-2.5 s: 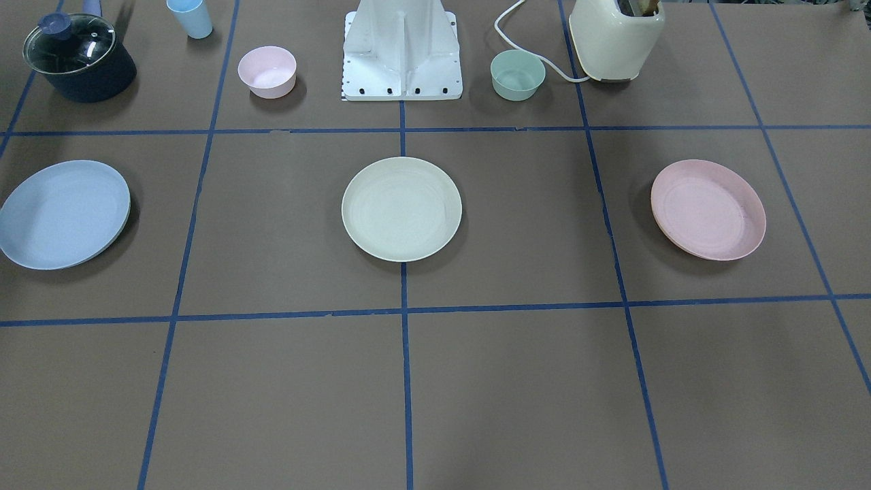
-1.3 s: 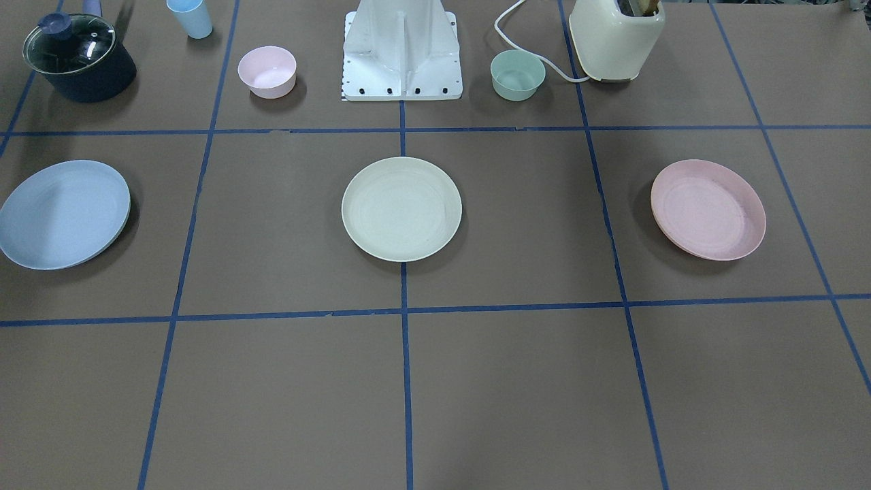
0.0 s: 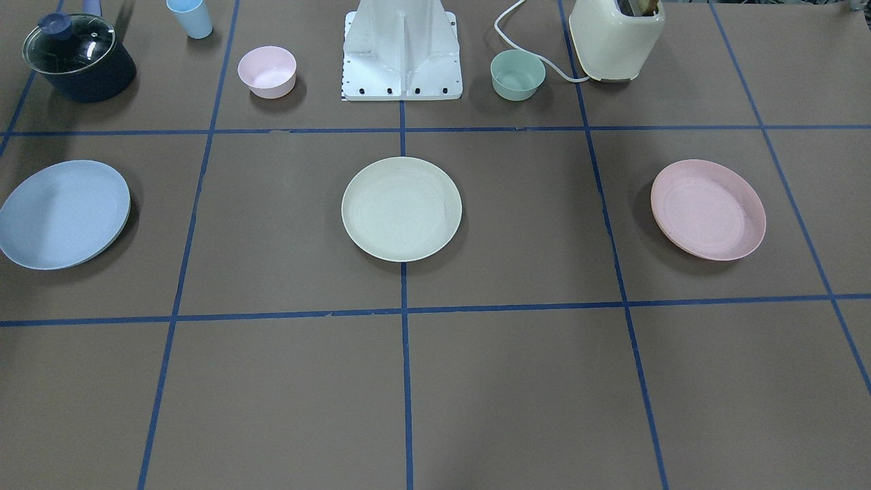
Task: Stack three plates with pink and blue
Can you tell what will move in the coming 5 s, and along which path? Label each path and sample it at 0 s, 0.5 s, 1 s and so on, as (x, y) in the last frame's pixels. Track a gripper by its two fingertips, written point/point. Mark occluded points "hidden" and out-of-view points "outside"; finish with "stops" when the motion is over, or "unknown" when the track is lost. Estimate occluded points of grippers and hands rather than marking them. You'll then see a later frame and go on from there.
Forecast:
pink plate: (708, 210) (708, 210) (708, 210) (705, 209) (699, 208) (671, 199) (611, 193) (511, 200) (419, 206) (398, 210) (397, 209)
robot's left gripper: outside (838, 218)/(788, 205) (796, 222)/(754, 213) (764, 223)/(746, 219) (751, 221)/(748, 221) (728, 212)/(726, 211) (684, 203)/(682, 203) (581, 205)/(579, 204) (482, 209)/(480, 208) (461, 211)/(459, 210) (460, 207)/(458, 207)

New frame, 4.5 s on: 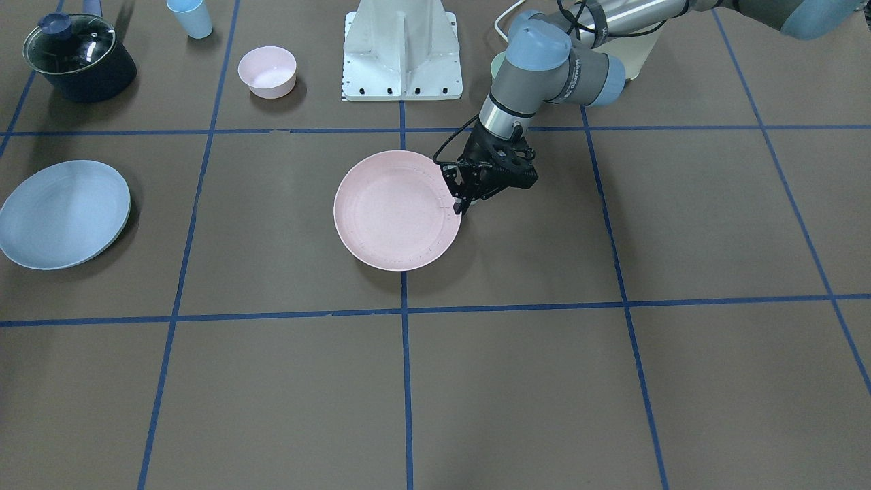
blue plate: (64, 214) (64, 214) (64, 214) (64, 214) (64, 214) (64, 214) (64, 214) (70, 213) (75, 212) (97, 215) (164, 228)
robot's left gripper: (461, 211)/(459, 210) (460, 207)/(458, 207) (457, 202)/(454, 202) (482, 192)/(451, 185) (568, 179)/(522, 160) (721, 208)/(664, 184) (785, 211)/(722, 187) stops
robot's right gripper: outside outside outside outside outside (12, 194)/outside (21, 200)/outside (31, 207)/(4, 211) (25, 210)/(18, 211) (40, 221)/(38, 221) (108, 241)/(106, 242)

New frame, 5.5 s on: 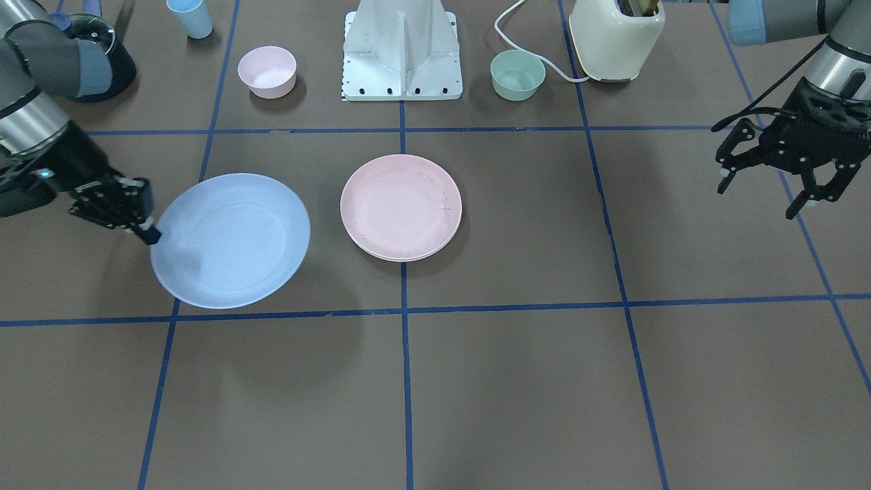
blue plate: (230, 241) (290, 228) (351, 216) (400, 206) stops
robot's left gripper: (783, 216)/(720, 193) (782, 217)/(719, 194) (782, 218)/(718, 195) (782, 218)/(719, 195) (791, 215)/(728, 194) (822, 217)/(761, 203) outside/(829, 195) outside outside outside outside
robot's right gripper: (244, 214)/(242, 215) (334, 191)/(333, 191) (346, 191)/(342, 192) (361, 191)/(324, 192) (298, 219)/(242, 221) (93, 241)/(19, 256) outside outside outside stops

